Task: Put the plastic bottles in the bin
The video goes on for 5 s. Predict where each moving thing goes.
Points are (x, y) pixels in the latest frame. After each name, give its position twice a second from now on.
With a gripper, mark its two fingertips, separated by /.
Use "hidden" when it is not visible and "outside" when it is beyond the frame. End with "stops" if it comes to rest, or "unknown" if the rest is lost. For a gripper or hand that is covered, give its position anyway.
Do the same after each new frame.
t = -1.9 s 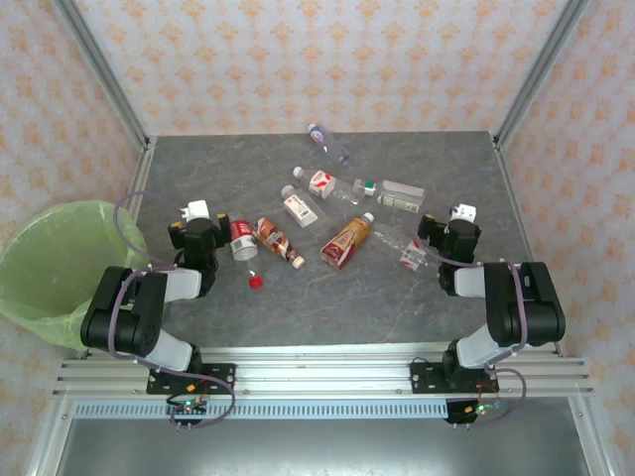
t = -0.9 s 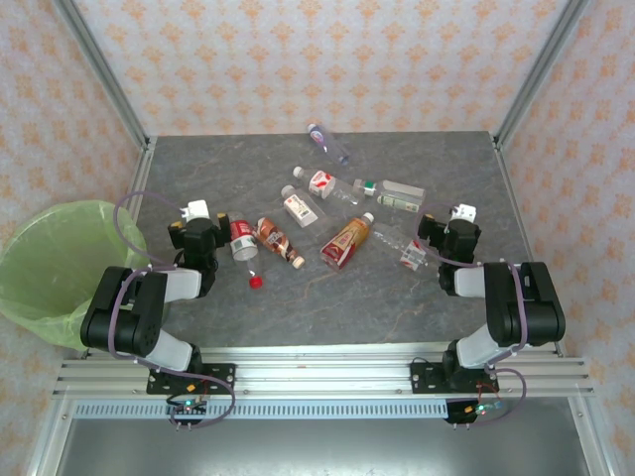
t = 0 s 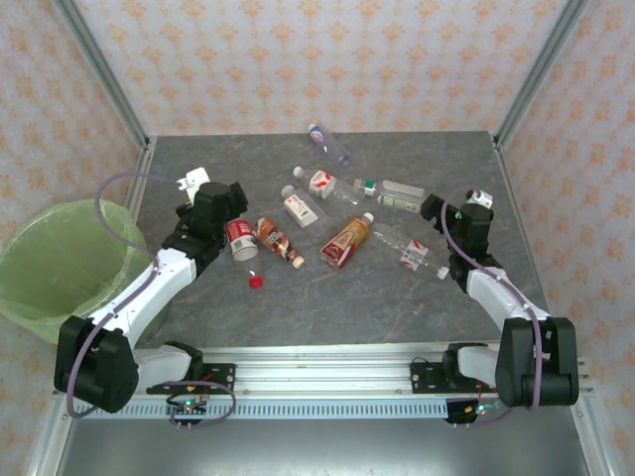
clear cola bottle with red cap: (244, 248) (244, 248) (244, 248) (244, 248) (244, 249) (241, 236) (228, 200) (177, 168) (56, 187) hidden hidden
robot's left gripper: (194, 203)/(229, 187) (213, 244)/(246, 229) (228, 260)/(261, 250) (230, 255)/(261, 250) (233, 247)/(261, 243) (234, 238)/(255, 234) (213, 188)/(237, 182) (149, 158)/(177, 149) (33, 200)/(59, 175) (41, 244)/(58, 216) (71, 239)/(87, 211)
robot's right gripper: (434, 198)/(462, 214) (424, 197)/(448, 214) (414, 197)/(438, 212) (413, 197)/(437, 212) (408, 202)/(433, 216) (388, 192)/(415, 201) (384, 184)/(412, 193) stops

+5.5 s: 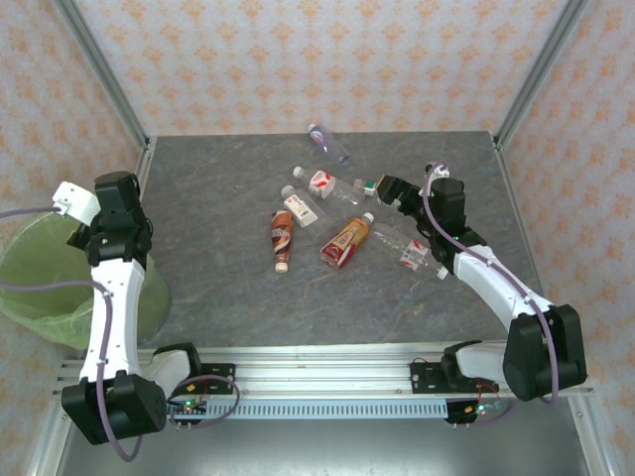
brown coffee bottle: (282, 239) (282, 239) (282, 239) (282, 239) (282, 239) (282, 239) (282, 239) (283, 239) (277, 229) (269, 217) (244, 201)
robot's left gripper: (76, 231)/(98, 194) (82, 208)/(107, 169) (158, 176)/(193, 151) (227, 187)/(263, 176) (256, 218)/(291, 215) (263, 228)/(294, 229) (266, 231)/(294, 232) (273, 230)/(293, 231) (268, 216)/(288, 217) (259, 201)/(279, 201) (227, 181)/(249, 179)
robot's right gripper: (384, 180)/(412, 191) (384, 182)/(411, 192) (377, 191)/(406, 202) (383, 209)/(414, 220) (390, 212)/(422, 223) (395, 212)/(428, 224) (396, 212)/(429, 225) (396, 212)/(429, 225) (382, 217)/(414, 226) (386, 217)/(419, 224) (398, 207)/(432, 217)

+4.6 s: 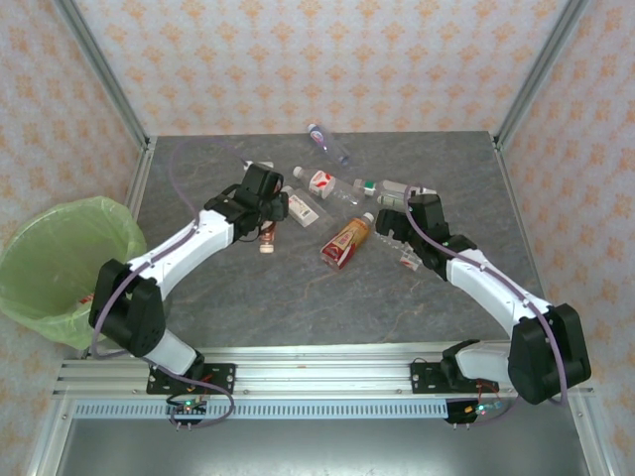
brown coffee bottle: (268, 215) (240, 198) (193, 185) hidden hidden (65, 243) hidden hidden hidden hidden hidden
clear water bottle with red-white label: (408, 252) (408, 252) (408, 252) (408, 252) (408, 252) (408, 252) (408, 252) (408, 252) (408, 252) (412, 256) (417, 261)
robot's left gripper: (260, 201)/(280, 201) (228, 182)/(249, 179) (173, 168)/(197, 160) (105, 170)/(130, 157) (32, 205)/(51, 183) (44, 247)/(56, 224) (48, 280)/(57, 242) (46, 284)/(57, 237) (75, 239)/(98, 198) (113, 201)/(143, 167) (134, 187)/(166, 158)
robot's right gripper: (385, 217)/(419, 224) (397, 207)/(432, 217) (406, 200)/(440, 213) (406, 201)/(440, 214) (406, 202)/(440, 215) (405, 202)/(439, 215) (405, 202)/(439, 214) (402, 205)/(436, 215) (394, 226)/(430, 221) (409, 257)/(442, 247) (405, 272)/(435, 260)

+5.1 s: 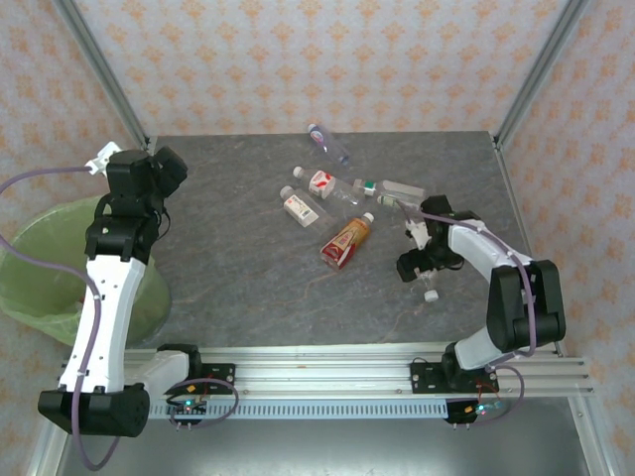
clear water bottle with red-white label: (418, 263) (415, 262) (416, 257) (414, 242) (401, 222) (368, 215) (348, 215) (328, 214) (327, 213) (322, 211) (298, 200)
robot's left gripper: (133, 187)/(165, 158) (141, 187)/(173, 159) (154, 183)/(186, 158) (166, 177)/(198, 154) (216, 173)/(246, 158) (286, 185)/(311, 174) (312, 178)/(337, 168) (314, 188)/(338, 179) (320, 189)/(338, 182) (312, 188)/(331, 182) (285, 178)/(306, 172)
robot's right gripper: (408, 275)/(438, 264) (407, 285)/(433, 275) (411, 280)/(429, 272) (409, 265)/(427, 257) (388, 241)/(405, 236) (351, 237)/(365, 230) (325, 241)/(338, 230) (321, 239)/(333, 227) (320, 239)/(334, 227) (318, 239)/(339, 219) (328, 235)/(355, 213)

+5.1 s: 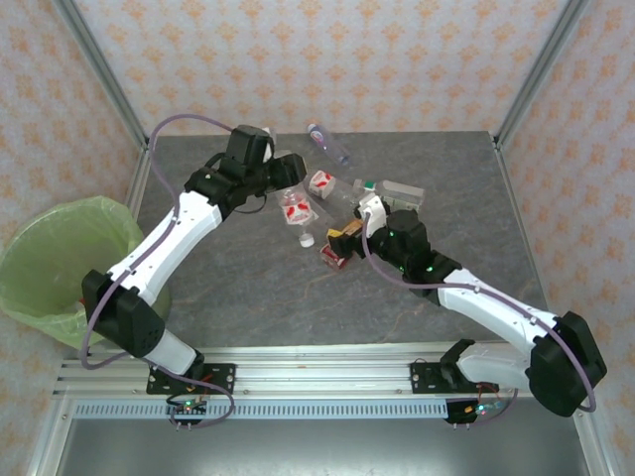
clear water bottle with red-white label: (294, 198) (268, 191) (213, 177) (121, 174) (77, 186) hidden hidden hidden hidden hidden hidden
robot's left gripper: (278, 174)/(300, 167) (251, 166)/(275, 160) (187, 154)/(215, 145) (89, 162)/(120, 142) (19, 202)/(47, 171) (20, 246)/(45, 204) (37, 227)/(68, 179) (82, 194)/(120, 159) (126, 169)/(165, 147) (152, 165)/(190, 149) (154, 167)/(192, 151)
robot's right gripper: (332, 230)/(362, 208) (356, 212)/(393, 203) (361, 204)/(397, 201) (357, 200)/(394, 197) (357, 201)/(393, 197) (356, 202)/(392, 198) (363, 202)/(399, 200) (372, 201)/(407, 206) (367, 204)/(394, 219) (343, 225)/(371, 240) (329, 236)/(361, 247)

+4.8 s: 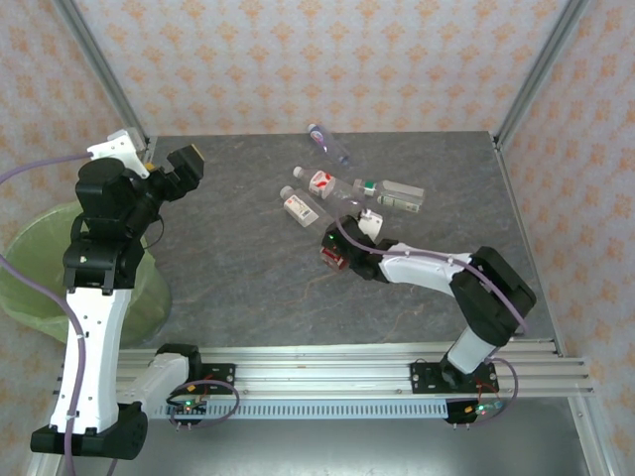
amber tea bottle with red label: (346, 241) (346, 240) (349, 239) (355, 238) (357, 230) (352, 211) (343, 202) (330, 196) (316, 190) stops
robot's left gripper: (153, 165)/(190, 150) (156, 166)/(193, 151) (157, 166)/(194, 151) (159, 166)/(196, 150) (169, 165)/(204, 150) (203, 166)/(236, 154) (241, 170)/(273, 159) (280, 179)/(308, 169) (304, 183)/(332, 175) (309, 184)/(333, 179) (309, 187)/(330, 184)
robot's right gripper: (335, 234)/(366, 247) (329, 244)/(361, 253) (340, 252)/(369, 257) (348, 255)/(369, 258) (350, 251)/(371, 255) (345, 234)/(366, 236) (326, 222)/(347, 219) (311, 221)/(329, 216) (301, 214)/(319, 208) stops

